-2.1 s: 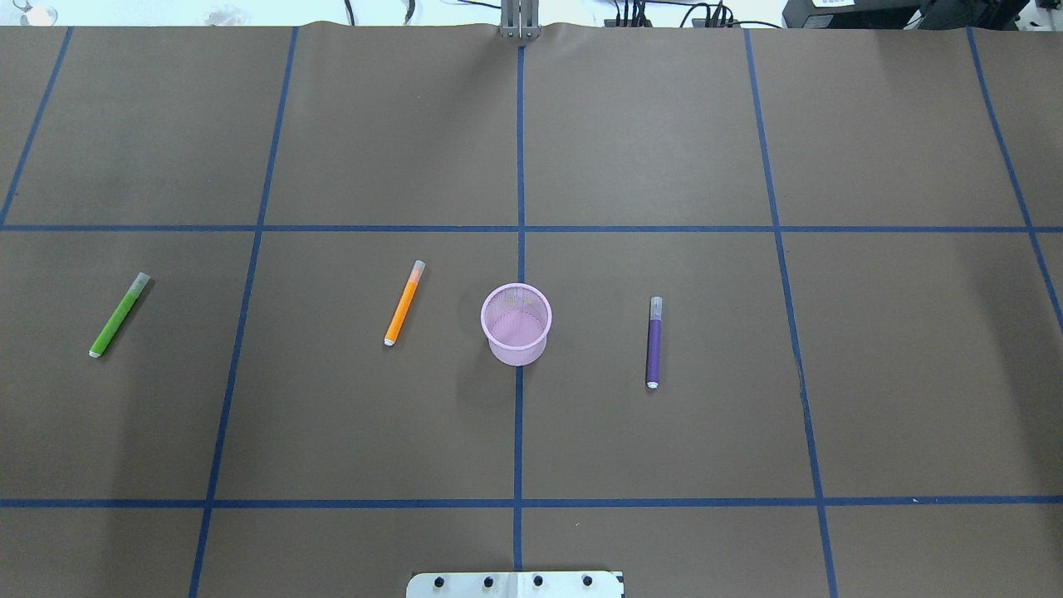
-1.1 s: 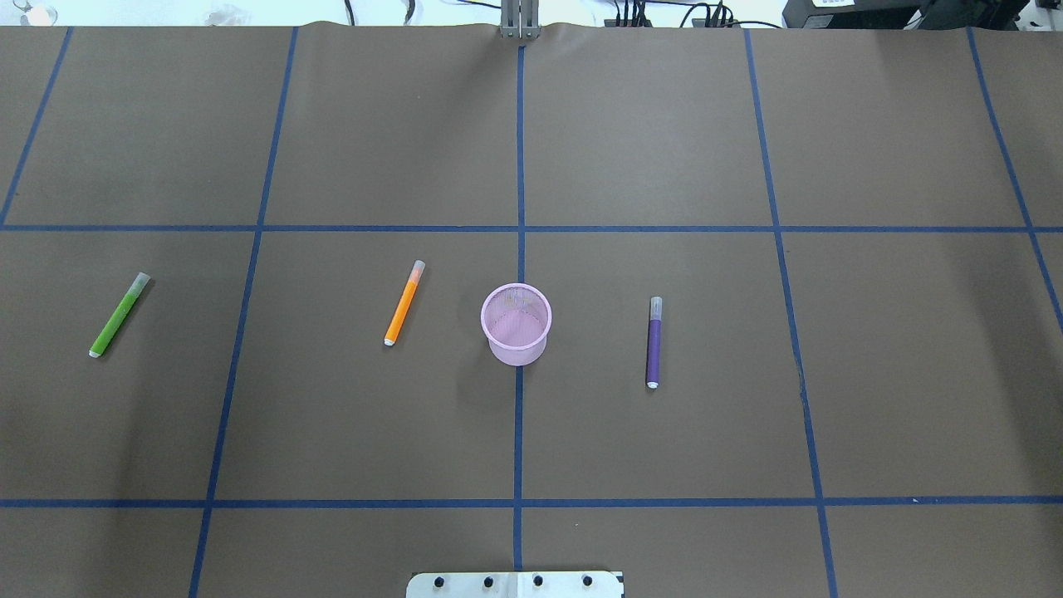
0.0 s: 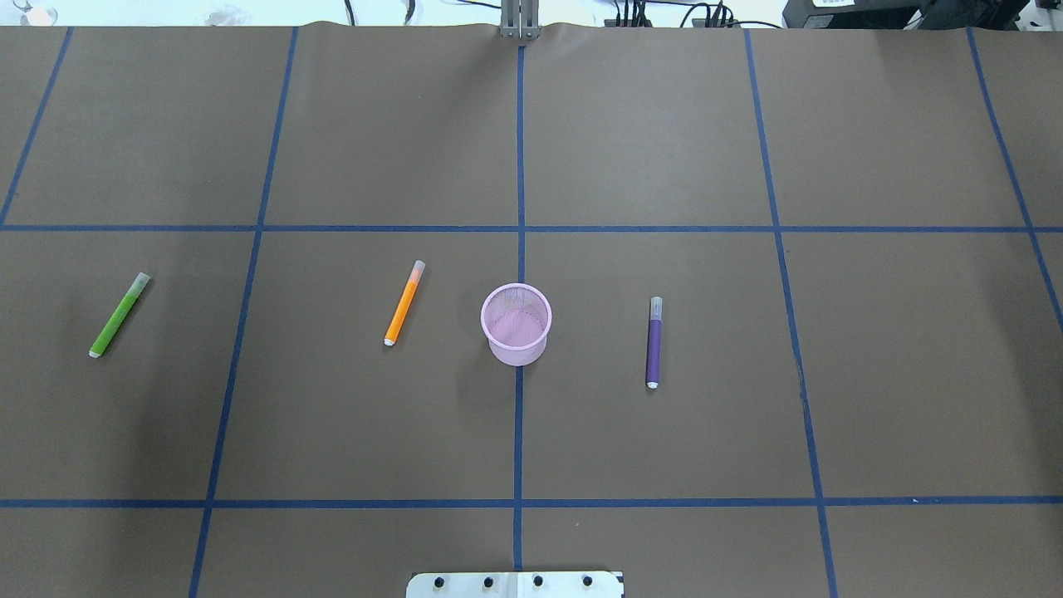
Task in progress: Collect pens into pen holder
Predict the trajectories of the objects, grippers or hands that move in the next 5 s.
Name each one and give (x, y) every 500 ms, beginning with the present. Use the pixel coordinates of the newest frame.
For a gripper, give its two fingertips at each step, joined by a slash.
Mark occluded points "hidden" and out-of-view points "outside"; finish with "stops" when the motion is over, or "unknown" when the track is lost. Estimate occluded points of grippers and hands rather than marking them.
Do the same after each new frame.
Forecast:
yellow pen: hidden hidden hidden hidden hidden hidden hidden hidden (937, 191) (797, 199) (578, 242)
robot's right gripper: outside outside outside outside outside outside outside outside (945, 178)/(954, 177) (752, 182)/(760, 181) (556, 229)/(568, 229)

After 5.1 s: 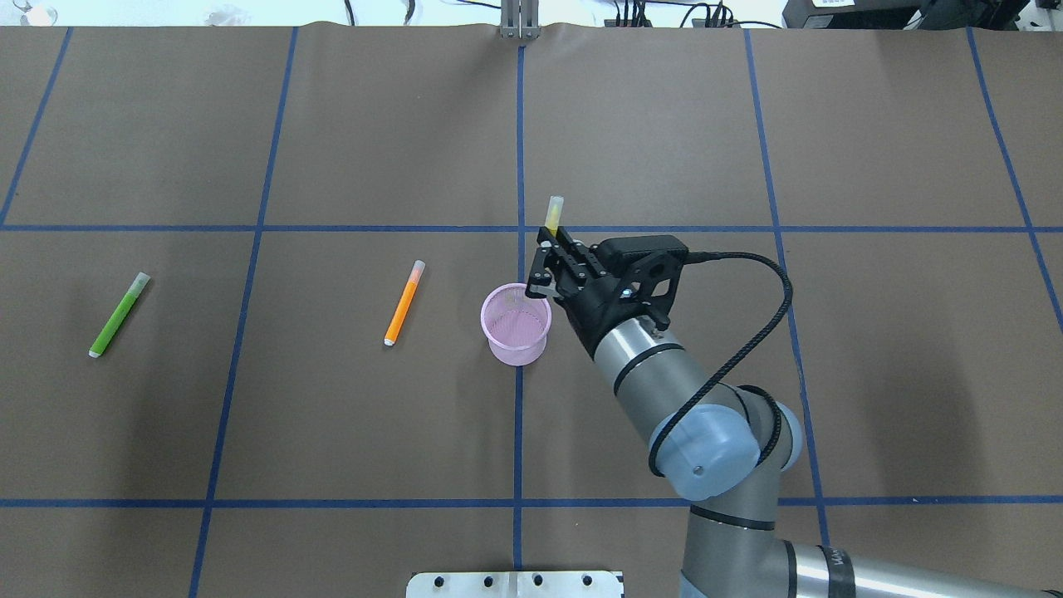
yellow pen: (546, 249) (531, 267) (515, 307) (512, 316) stops
green pen: (120, 316) (120, 316) (120, 316) (120, 316) (120, 316) (120, 316) (120, 316) (120, 316) (120, 316) (123, 312) (138, 296)
robot's left gripper: outside outside outside outside outside (19, 210)/(64, 235) (93, 253)/(138, 276) (116, 270)/(149, 288) (128, 277)/(157, 292) (138, 285)/(147, 290) (156, 271)/(164, 276)
robot's right gripper: (544, 231)/(556, 231) (527, 249)/(539, 248) (490, 269)/(532, 265) (475, 241)/(546, 235) (546, 186)/(611, 182) (666, 146)/(732, 145) (792, 127)/(858, 121) (810, 126)/(876, 119) stops

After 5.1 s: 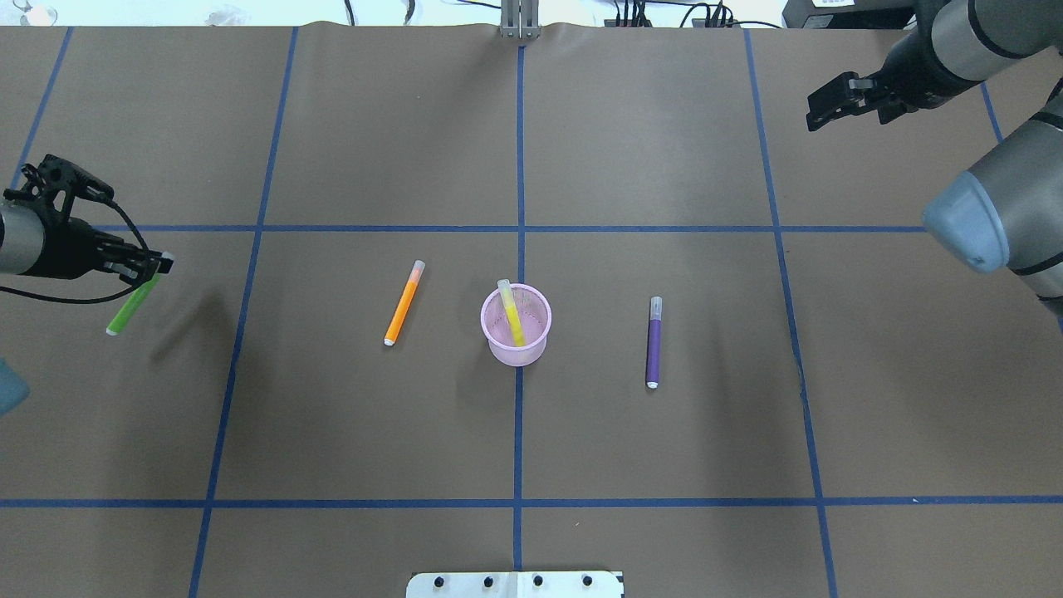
green pen: (140, 294) (229, 226) (369, 239) (475, 261) (521, 277) (522, 299) (518, 314) stops
robot's left gripper: (165, 264)/(172, 269) (253, 193)/(260, 200) (367, 179)/(373, 188) (486, 232)/(492, 241) (534, 241)/(541, 250) (533, 241)/(549, 263) (513, 231)/(552, 280) (482, 222)/(524, 266) (395, 223)/(445, 269) (285, 212)/(345, 255) (231, 188)/(292, 230)
robot's right gripper: (811, 125)/(877, 117) (811, 123)/(877, 116) (811, 122)/(877, 115) (810, 121)/(876, 114) (810, 120)/(876, 113) (811, 121)/(877, 113) (809, 120)/(875, 113) (810, 120)/(876, 113) (806, 132)/(872, 126) (751, 179)/(816, 176) (672, 255)/(736, 256)

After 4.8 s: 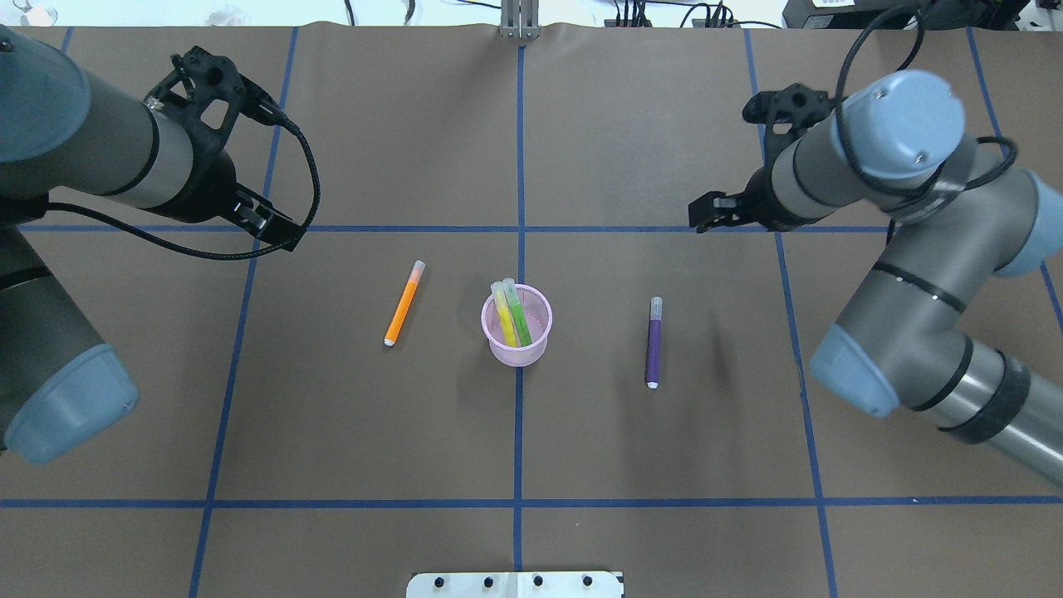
purple pen: (654, 342) (654, 342) (654, 342) (654, 340) (654, 332) (654, 324) (643, 268) (600, 248) (562, 258) (545, 276) hidden
robot's right gripper: (703, 224)/(768, 222) (646, 287)/(708, 293) (633, 310)/(683, 320) (640, 324)/(670, 329) (643, 330)/(667, 334) (651, 321)/(663, 322) (646, 247)/(659, 250) (591, 220)/(604, 224) (558, 245)/(571, 249) (541, 264)/(555, 267) (513, 256)/(570, 268)

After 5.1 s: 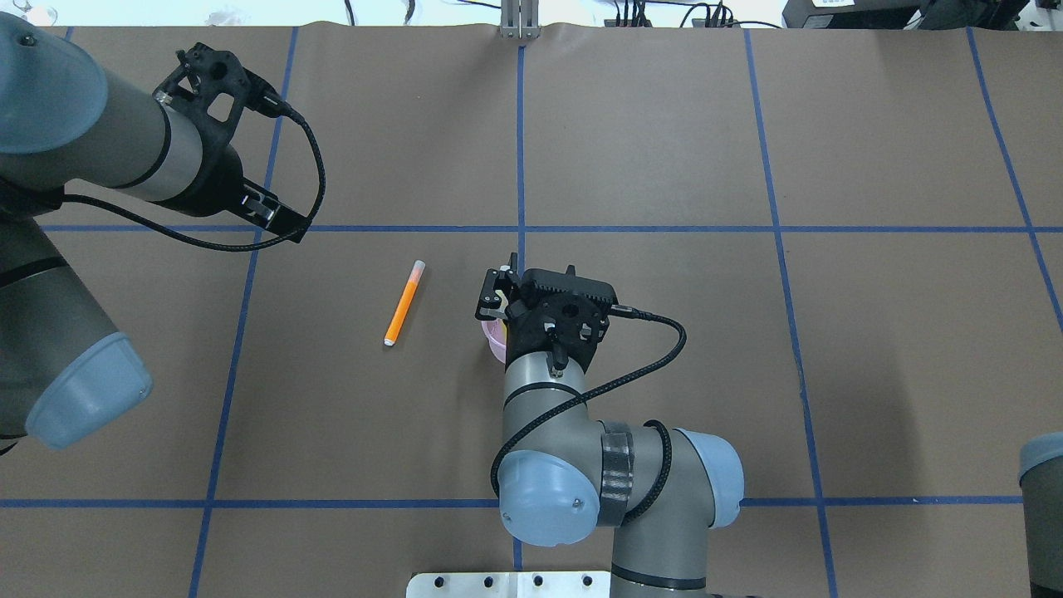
orange pen: (404, 302) (404, 302) (404, 302) (404, 302) (404, 302) (404, 302) (405, 302) (409, 300) (413, 298) (466, 261) (507, 251)
robot's left gripper: (239, 190)/(301, 228) (265, 210)/(328, 240) (319, 249)/(376, 272) (368, 270)/(422, 287) (394, 281)/(438, 293) (406, 286)/(427, 292) (405, 287)/(426, 293) (407, 287)/(422, 292) (422, 277)/(433, 281) (476, 238)/(486, 242) (530, 220)/(540, 226)
robot's right gripper: (512, 251)/(573, 265) (549, 200)/(616, 217) (645, 151)/(714, 159) (729, 131)/(799, 129) (742, 131)/(812, 129) stops

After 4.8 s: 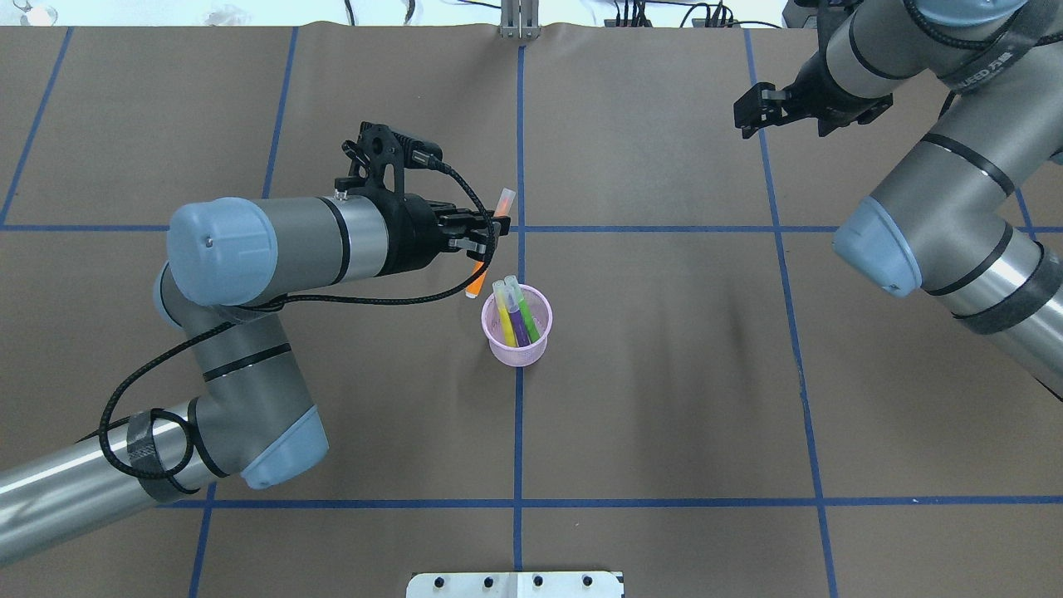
orange pen: (490, 244) (531, 261) (526, 287) (517, 314) stops
robot's left gripper: (506, 217)/(516, 222) (545, 237)/(555, 245) (547, 247)/(557, 254) (536, 244)/(564, 266) (519, 235)/(565, 270) (426, 231)/(485, 272) (244, 176)/(302, 222) (14, 120)/(62, 167) outside outside outside
robot's right gripper: (747, 132)/(817, 130) (746, 131)/(816, 129) (746, 131)/(816, 129) (746, 131)/(816, 129) (758, 123)/(828, 120) (842, 110)/(912, 99) (1013, 121)/outside outside outside outside outside

